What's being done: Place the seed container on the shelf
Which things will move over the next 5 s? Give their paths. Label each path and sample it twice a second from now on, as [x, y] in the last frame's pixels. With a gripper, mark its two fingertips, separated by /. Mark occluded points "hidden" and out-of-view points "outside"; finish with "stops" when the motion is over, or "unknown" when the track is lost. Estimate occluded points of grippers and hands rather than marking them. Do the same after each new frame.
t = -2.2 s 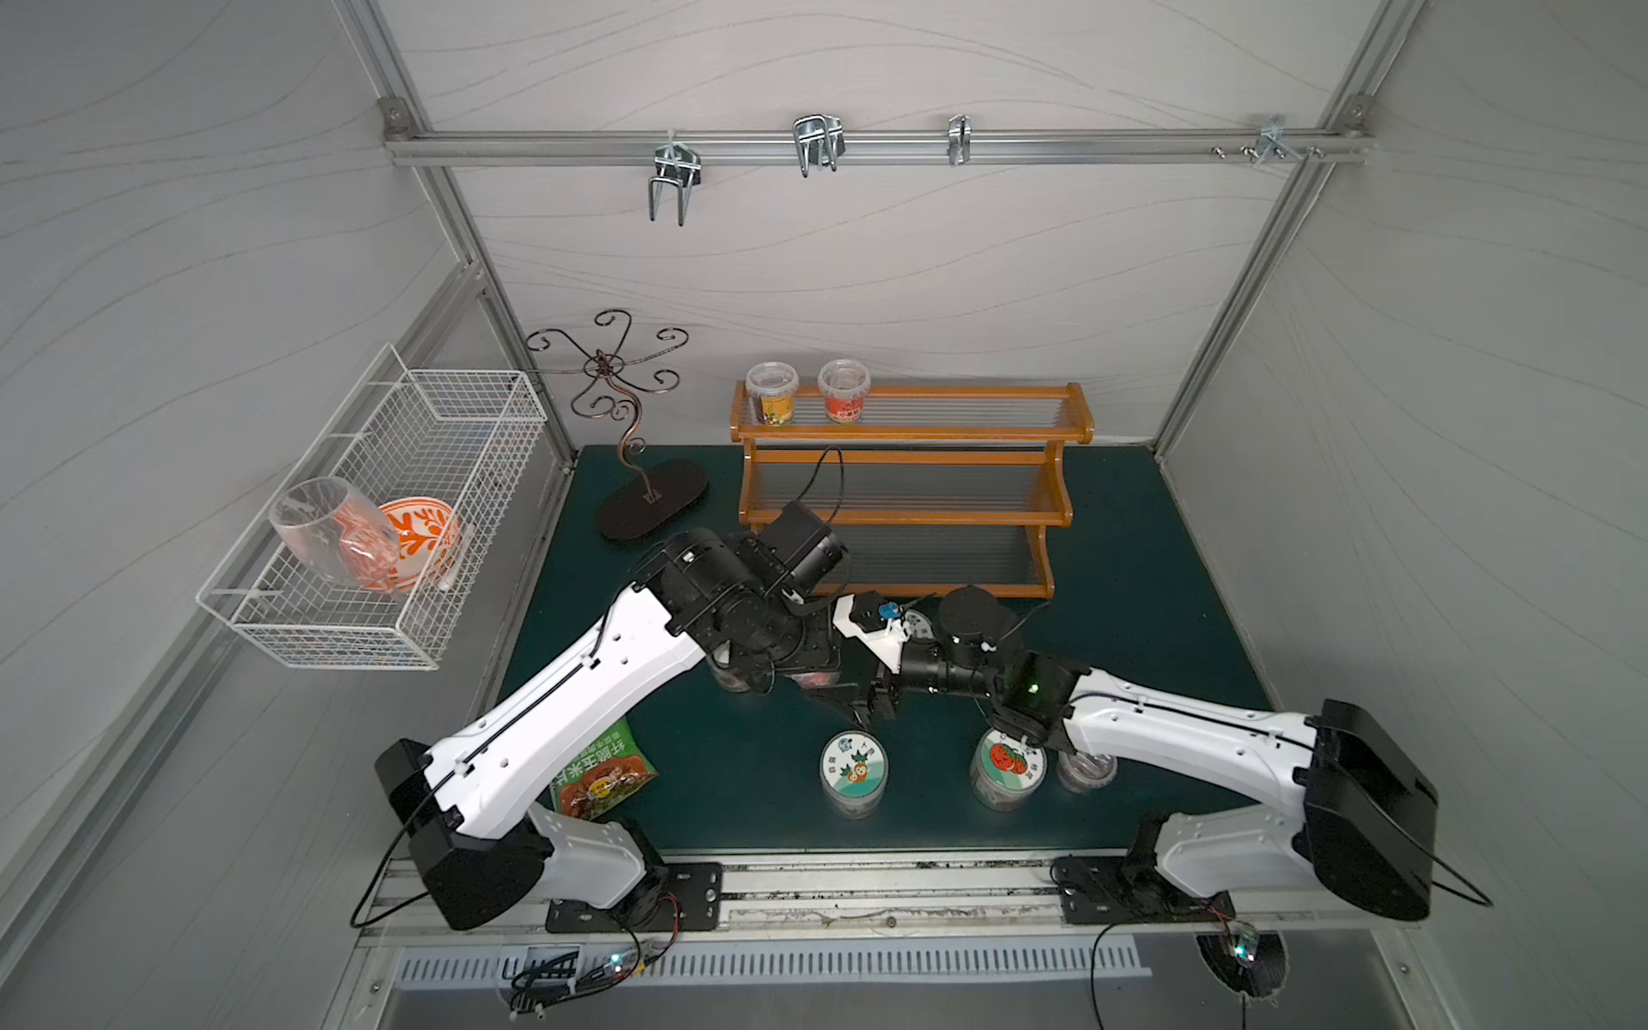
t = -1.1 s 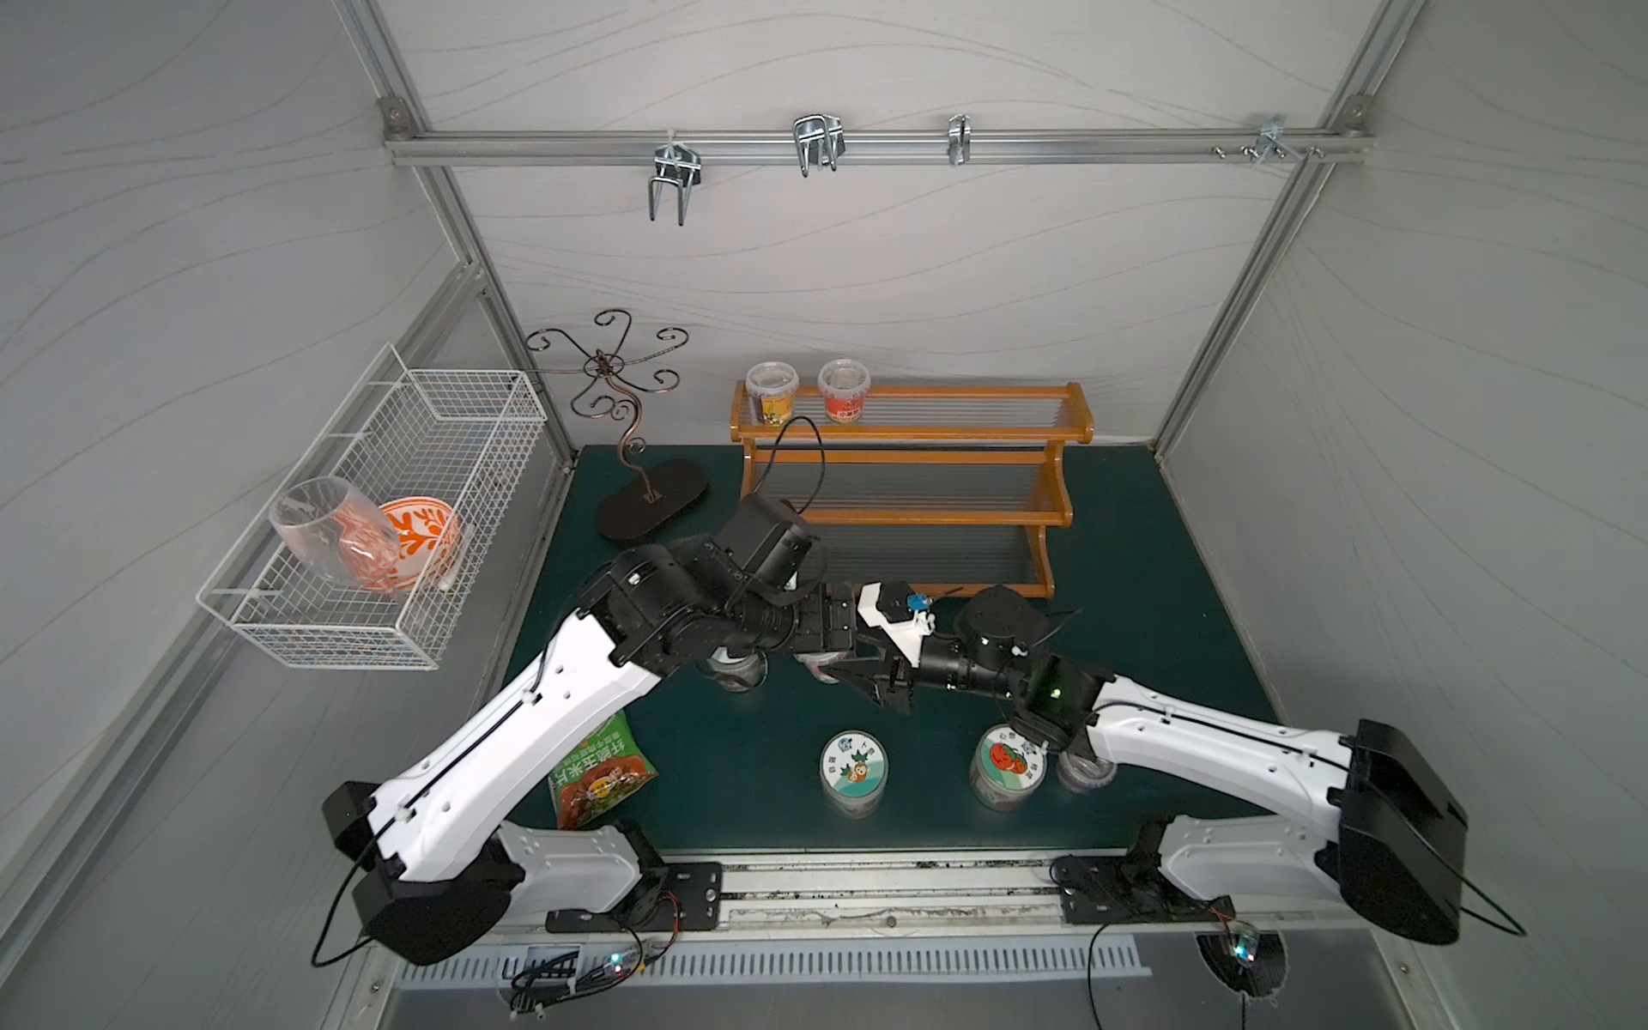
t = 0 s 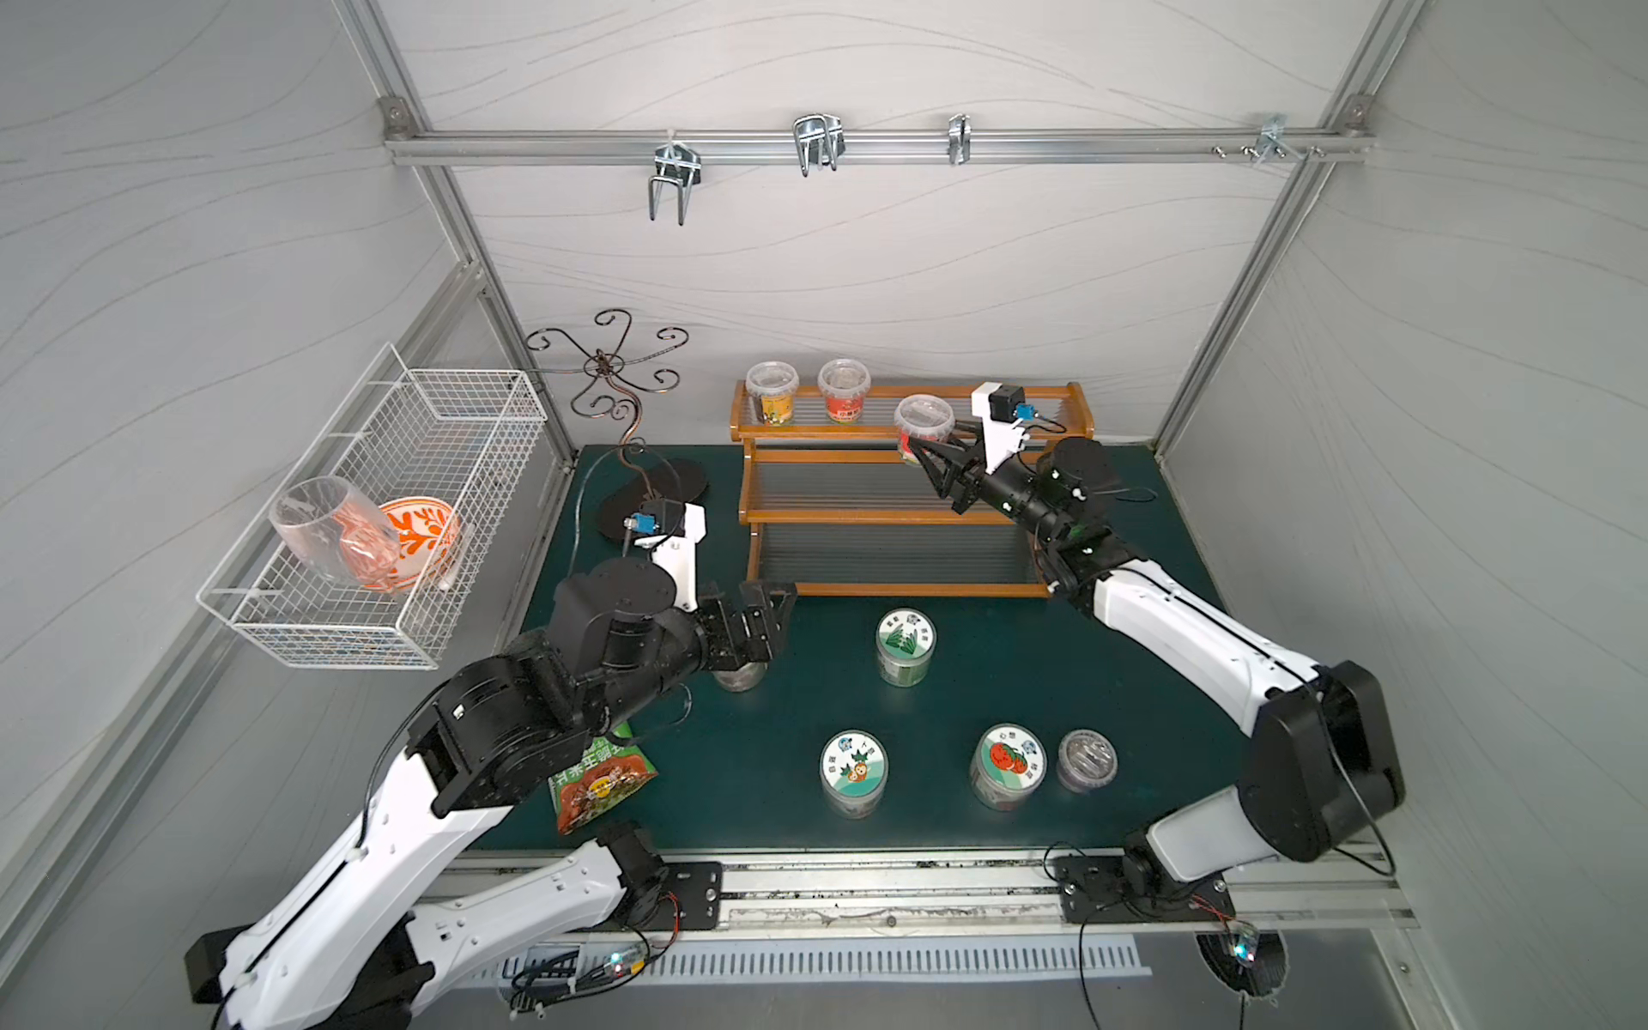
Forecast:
clear seed cup with red label: [922, 427] [930, 397] stops
left gripper: [785, 633]/[796, 587] [783, 633]/[793, 590] [776, 636]/[787, 590] [775, 636]/[785, 590] [777, 636]/[787, 590] [811, 641]/[821, 597] [852, 646]/[863, 605] [986, 724]/[1007, 680] [1087, 793]/[1102, 754] [1099, 803]/[1104, 750] [1100, 796]/[1105, 745]
right gripper: [909, 445]/[950, 427] [914, 409]/[955, 399] [908, 405]/[949, 395] [901, 404]/[950, 394] [903, 421]/[954, 411] [945, 460]/[992, 456] [997, 505]/[1038, 507] [1092, 518]/[1112, 494] [1120, 538]/[1138, 507] [1125, 543]/[1145, 510] [1132, 546]/[1151, 512]

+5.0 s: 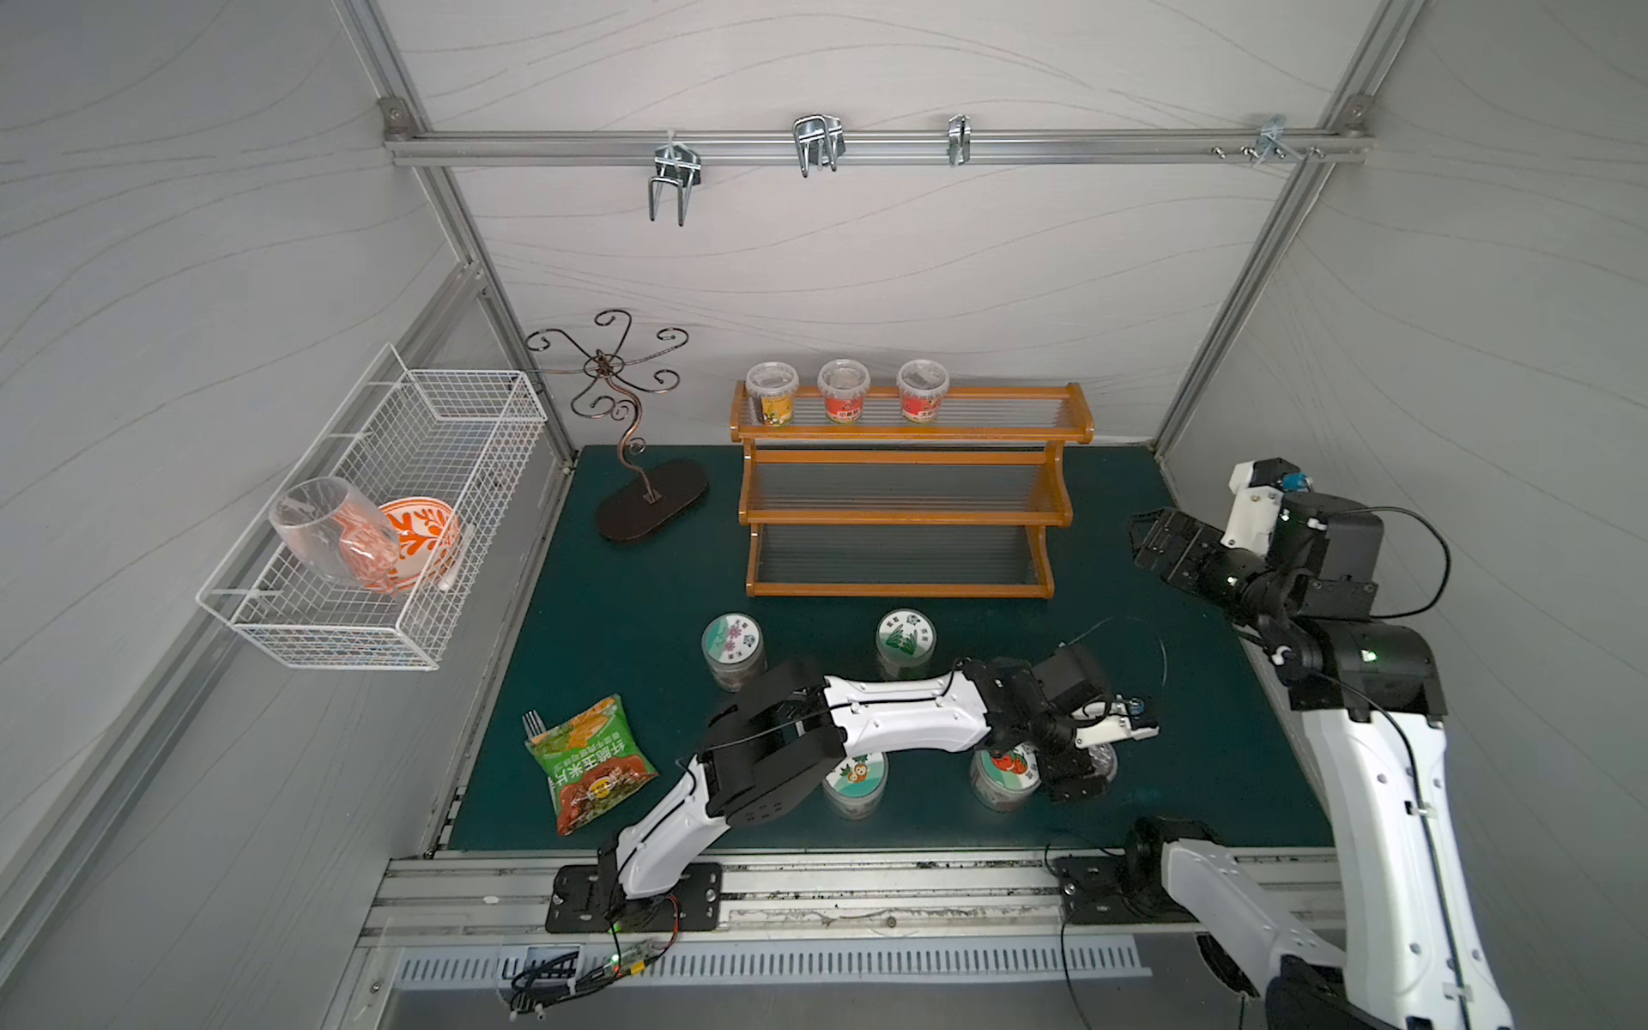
clear seed cup with purple label: [1087, 762] [1087, 762] [1087, 762] [1087, 762] [1087, 762] [1089, 751] [1056, 659] [948, 588] [865, 581] [853, 588] [852, 590]
left gripper: [1100, 796]/[1105, 744] [1102, 789]/[1105, 740] [1100, 790]/[1103, 741] [1100, 793]/[1102, 742] [1100, 790]/[1102, 741] [1103, 777]/[1107, 731] [1057, 687]/[1073, 646] [955, 618]/[973, 577] [880, 618]/[898, 563] [868, 626]/[884, 570] [863, 630]/[879, 574]
right gripper: [1133, 546]/[1151, 512] [1133, 546]/[1151, 512] [1131, 546]/[1151, 512] [1130, 546]/[1151, 513] [1131, 549]/[1151, 515] [1133, 551]/[1151, 518] [1124, 549]/[1136, 516] [1065, 545]/[1078, 517] [929, 603]/[967, 550] [858, 633]/[897, 575] [834, 628]/[871, 578]

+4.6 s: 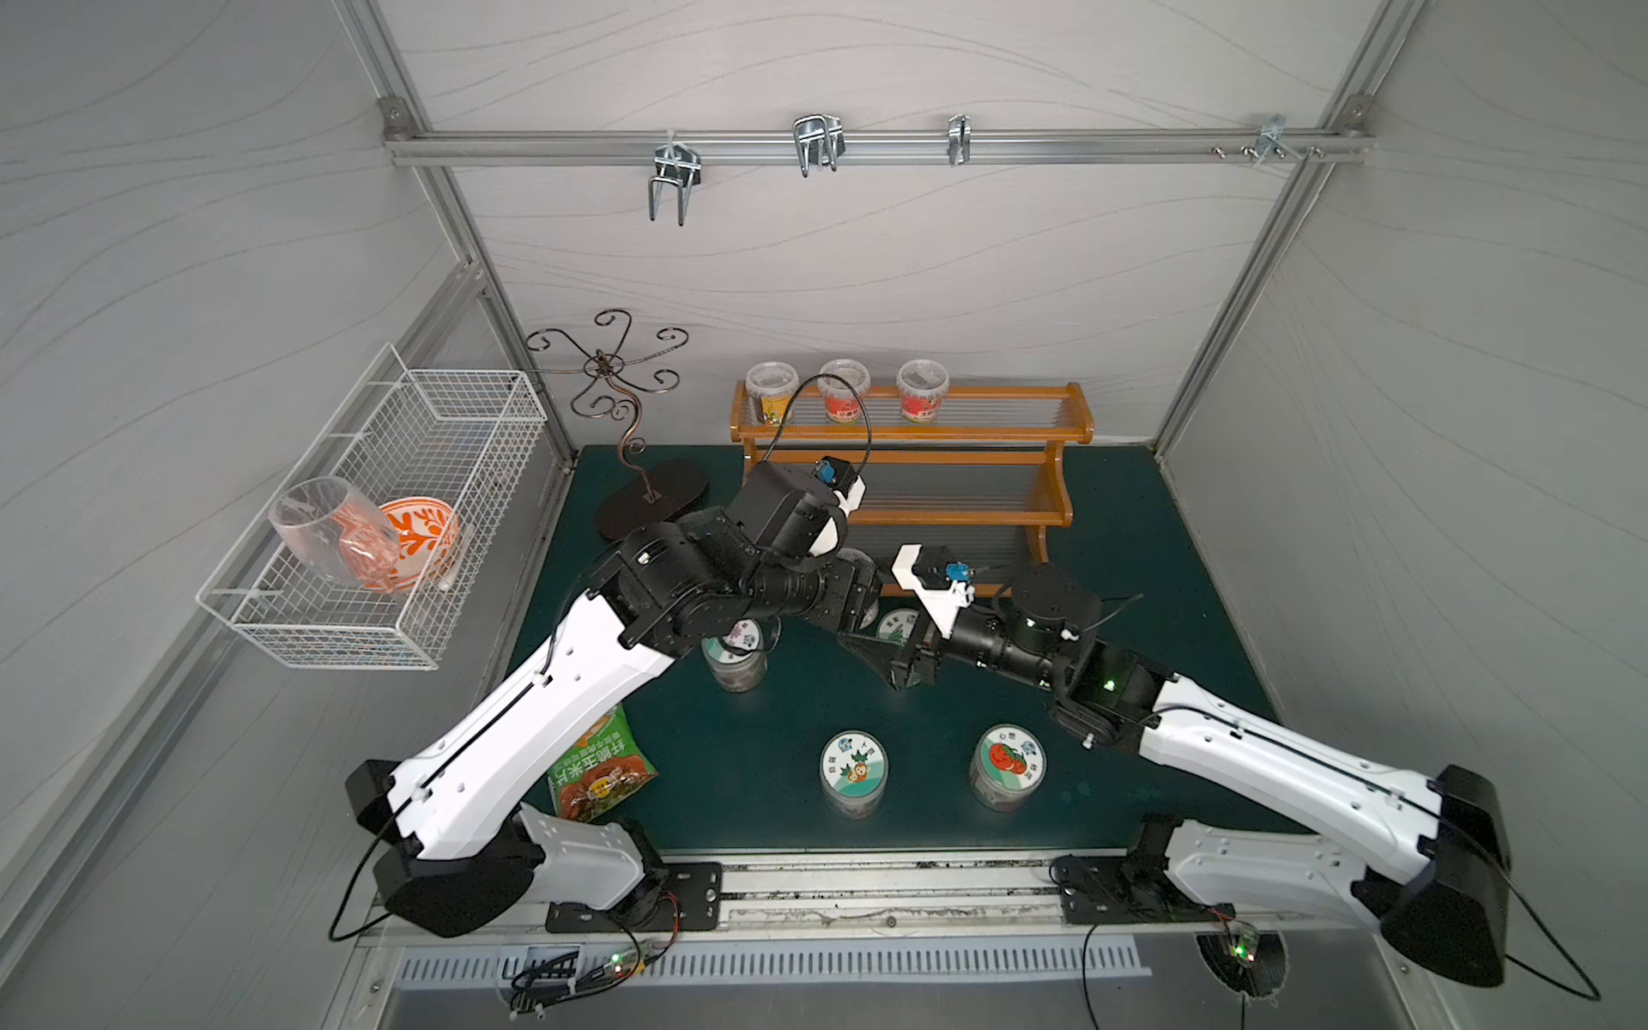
clear seed cup with purple label: [850, 590] [852, 590] [852, 587] [916, 533] [986, 468] [1000, 421] [1010, 387] stops
left gripper: [865, 628]/[881, 572] [863, 631]/[878, 574] [863, 631]/[878, 574] [838, 637]/[856, 583] [821, 641]/[842, 590] [821, 641]/[844, 590] [821, 641]/[843, 590] [819, 643]/[839, 592] stops
right gripper: [839, 641]/[878, 582] [832, 623]/[868, 577] [834, 618]/[868, 577] [896, 558]/[939, 532] [963, 485]/[1014, 473] [979, 434]/[1027, 426] [988, 396]/[1035, 391] [980, 400]/[1029, 395] [974, 407]/[1029, 401] [985, 431]/[1038, 427] [1010, 472]/[1052, 471]

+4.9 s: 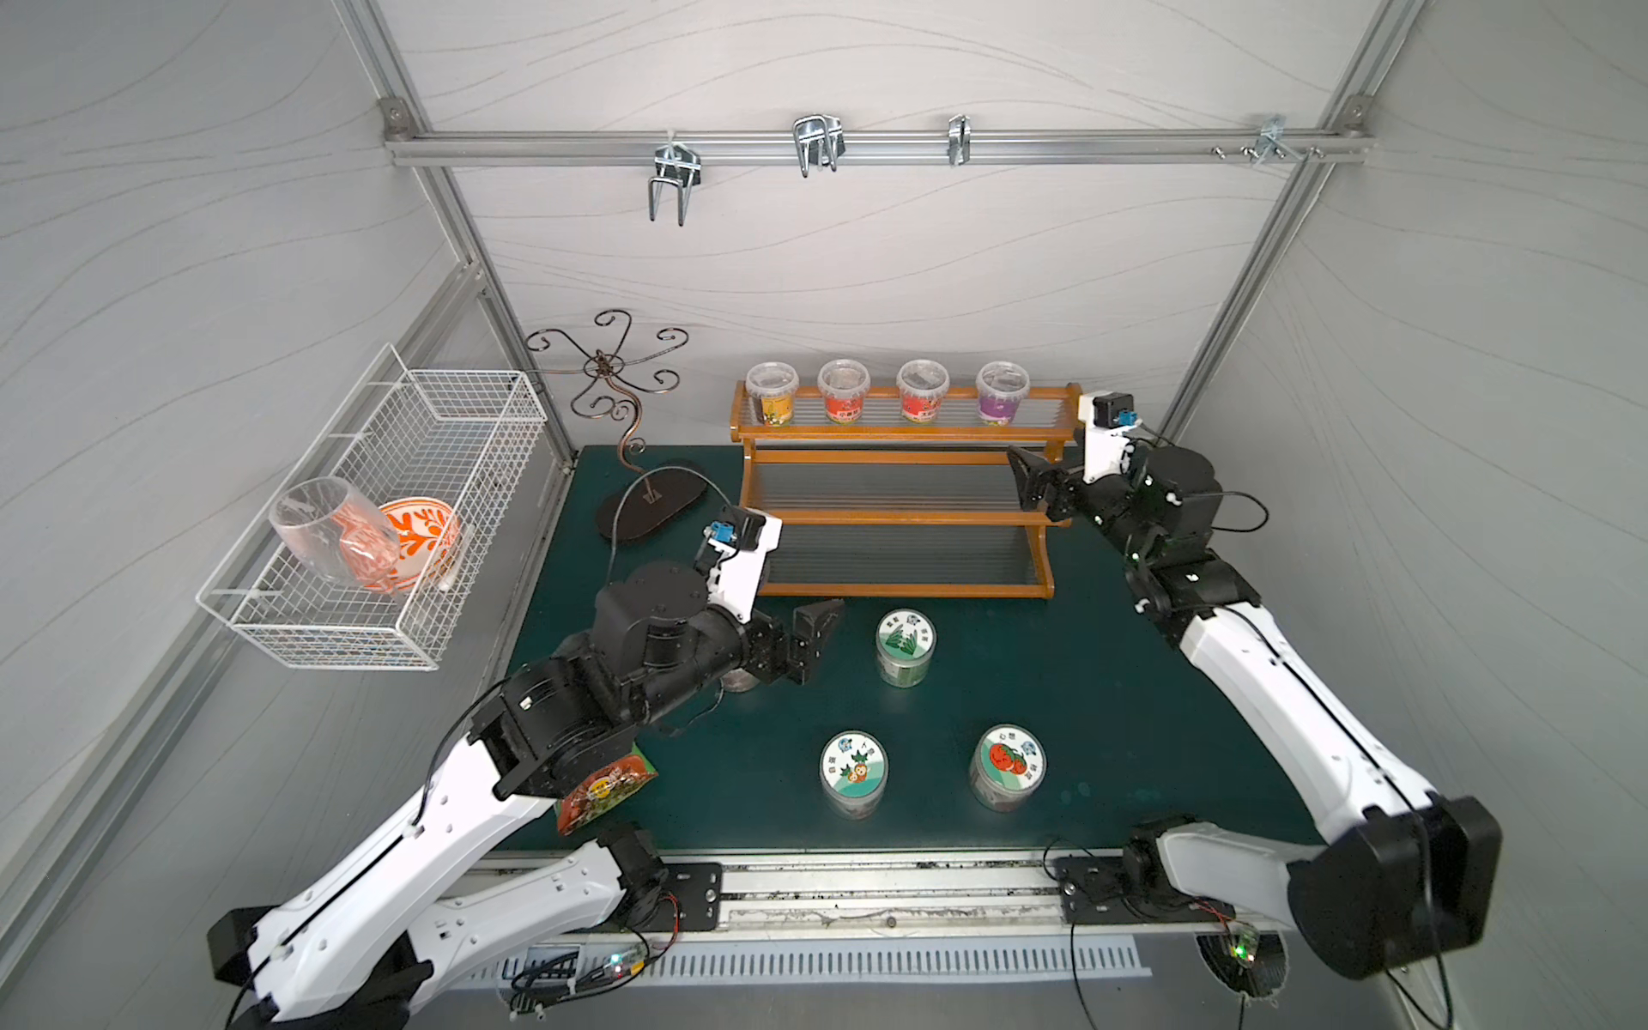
seed jar with green leaf lid: [904, 646] [904, 646] [904, 646] [904, 646] [904, 646] [904, 646] [904, 643] [914, 621] [928, 602] [937, 613] [937, 615]
left gripper: [821, 651]/[842, 603] [829, 661]/[847, 612] [832, 674]/[845, 625] [827, 682]/[837, 633] [827, 682]/[837, 633] [827, 683]/[837, 634] [827, 686]/[838, 639] [850, 699]/[868, 653] [890, 709]/[913, 667] [939, 682]/[919, 635] [950, 664]/[919, 625]
right gripper: [1007, 456]/[1051, 458] [1021, 535]/[1055, 523] [941, 644]/[969, 621] [900, 667]/[928, 633] [875, 653]/[917, 628] [873, 649]/[919, 628] [877, 647]/[920, 625] [892, 631]/[933, 604] [910, 617]/[951, 586] [920, 631]/[958, 597] [921, 633]/[958, 597]

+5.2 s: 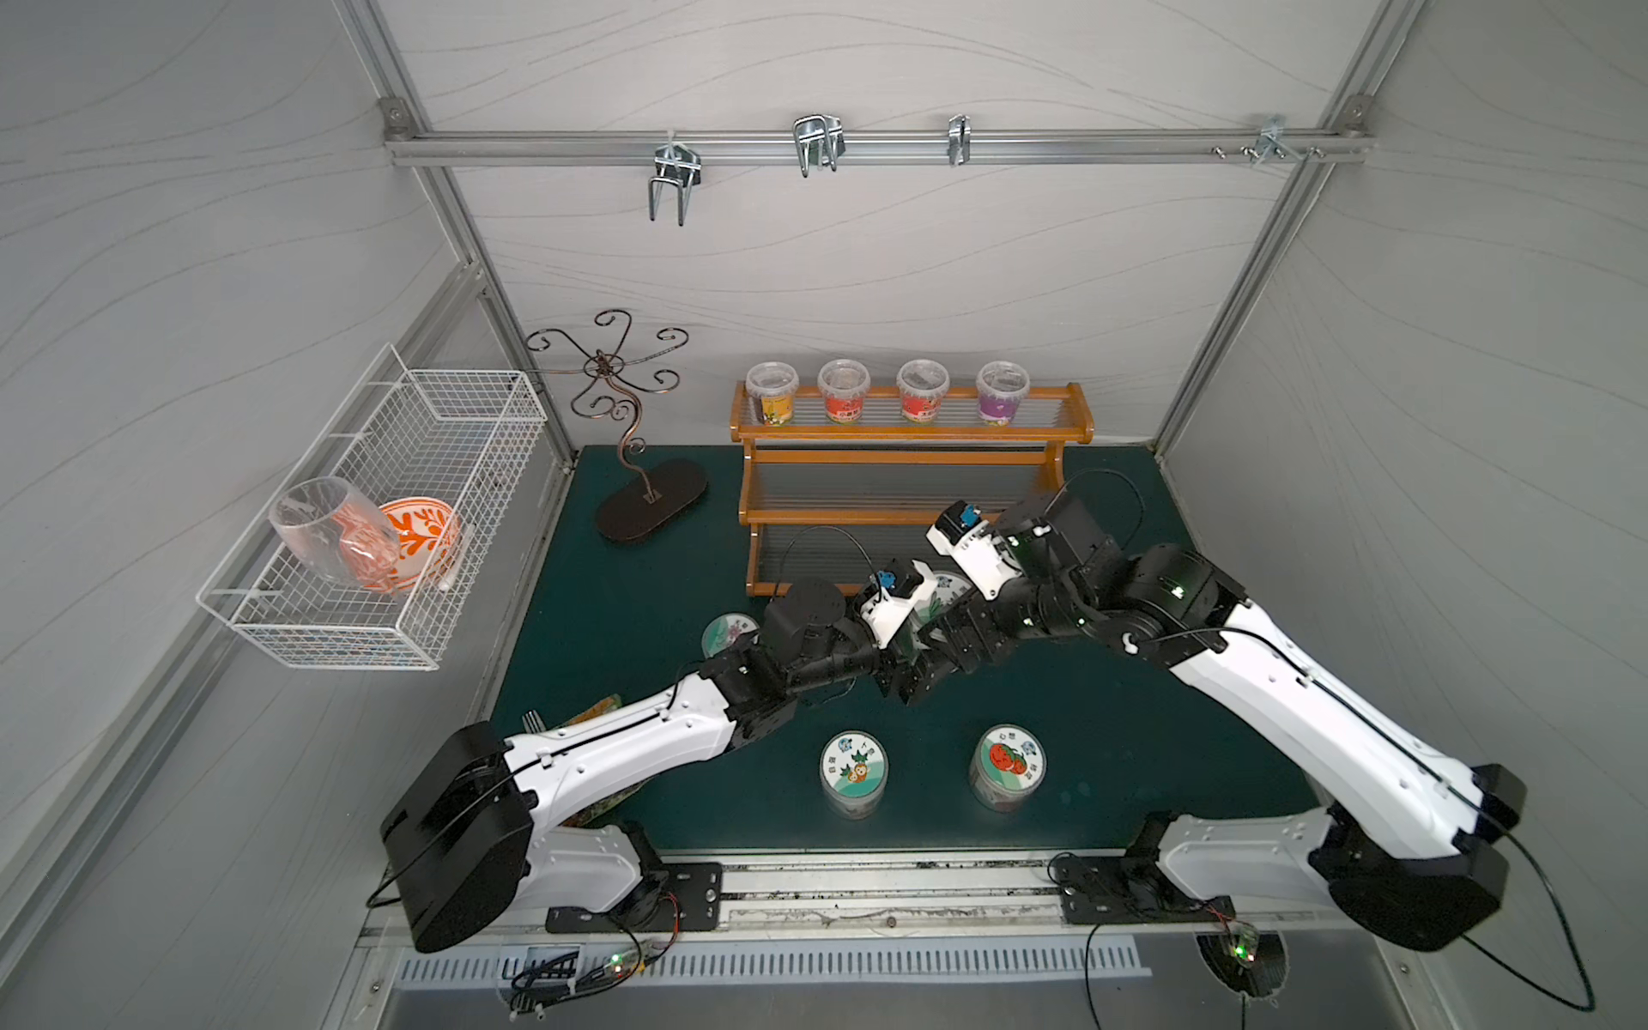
seed jar with green leaf lid: [937, 615] [919, 586] [884, 553] [848, 513] [825, 490] [806, 478] [801, 474] stops
left gripper: [950, 662]/[917, 623] [943, 623]/[897, 594] [910, 583]/[859, 563] [879, 536]/[819, 523] [859, 508]/[794, 500] [842, 496]/[774, 491] [837, 482]/[770, 479] [839, 479]/[767, 476] [837, 478]/[758, 475] [834, 476]/[749, 474] [816, 484]/[726, 479]
right gripper: [919, 633]/[958, 595] [954, 608]/[997, 575] [971, 610]/[1017, 582] [980, 626]/[1026, 600] [983, 633]/[1029, 607] stops

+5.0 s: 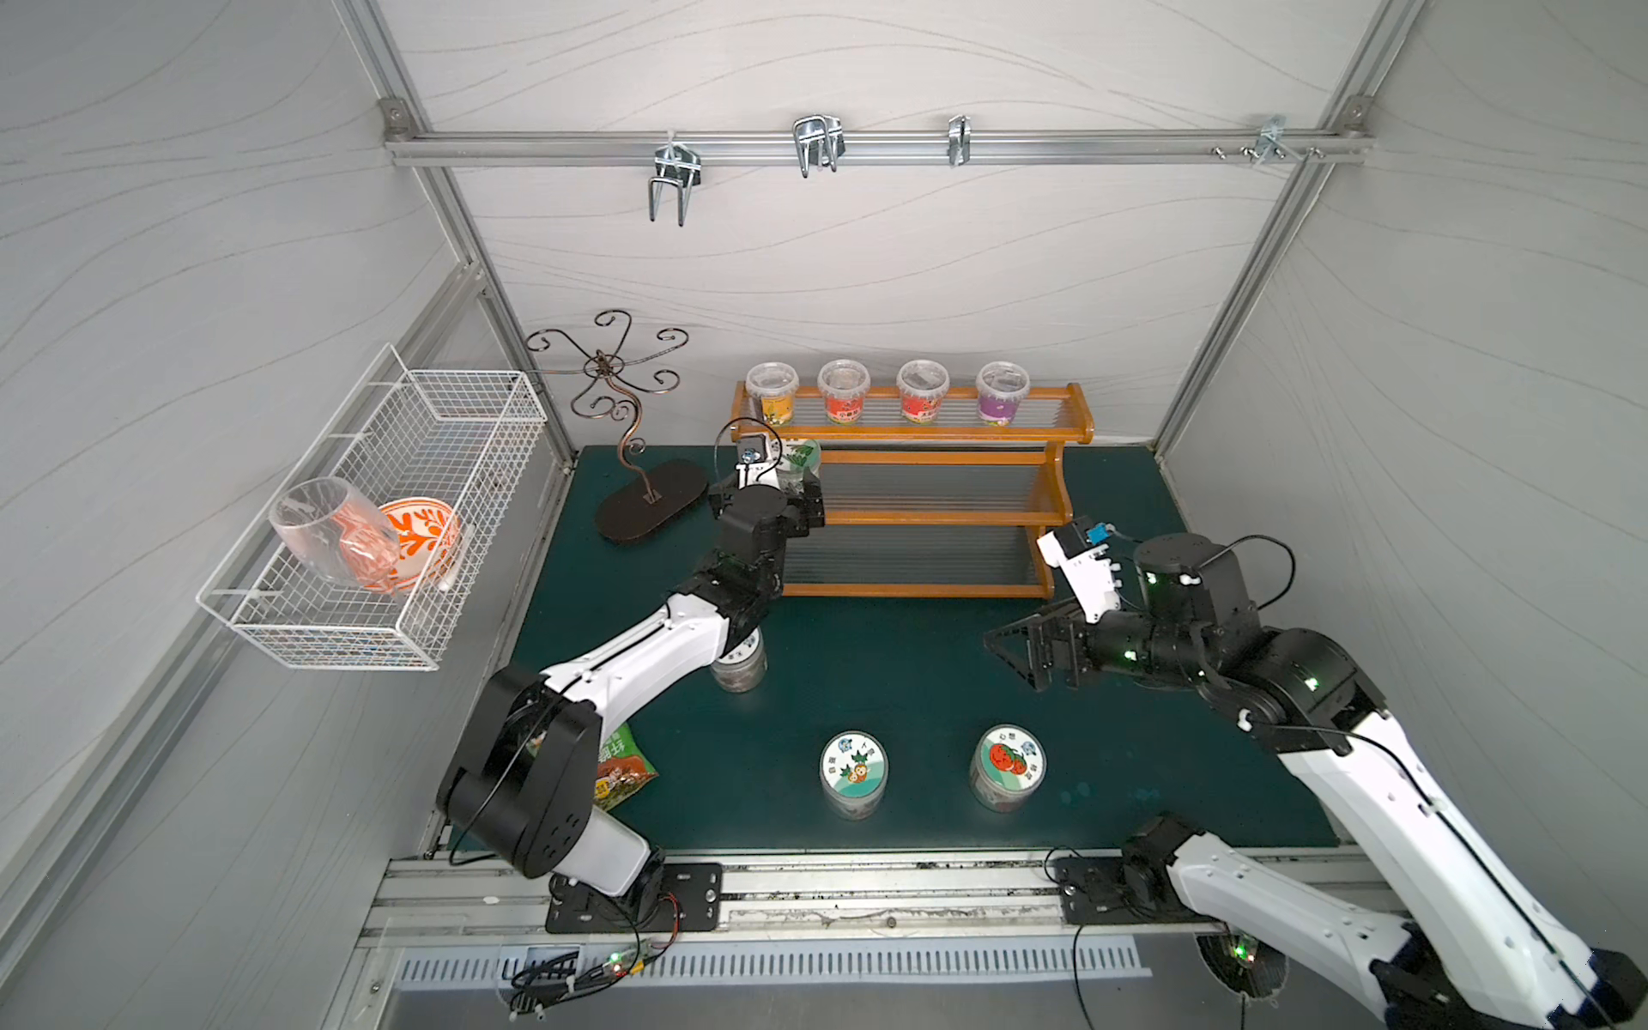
seed jar with teal and white flower lid: [852, 772] [852, 772] [852, 772] [852, 772] hidden hidden [847, 762] [832, 725] [818, 696] stops
left gripper: [816, 484]/[726, 479] [840, 585]/[802, 556] [865, 689]/[865, 644] [889, 788]/[886, 742] [894, 821]/[888, 765] [891, 816]/[886, 765] [882, 803]/[878, 752] [858, 755]/[857, 703] [842, 720]/[842, 668] stops
right gripper: [984, 639]/[1027, 610] [976, 662]/[1019, 633] [970, 679]/[1011, 648] [968, 678]/[1009, 647] [966, 680]/[1007, 649] [963, 680]/[1004, 649] [958, 683]/[999, 649] [943, 686]/[975, 643] [890, 701]/[911, 642] [835, 722]/[855, 656] [811, 723]/[832, 663]

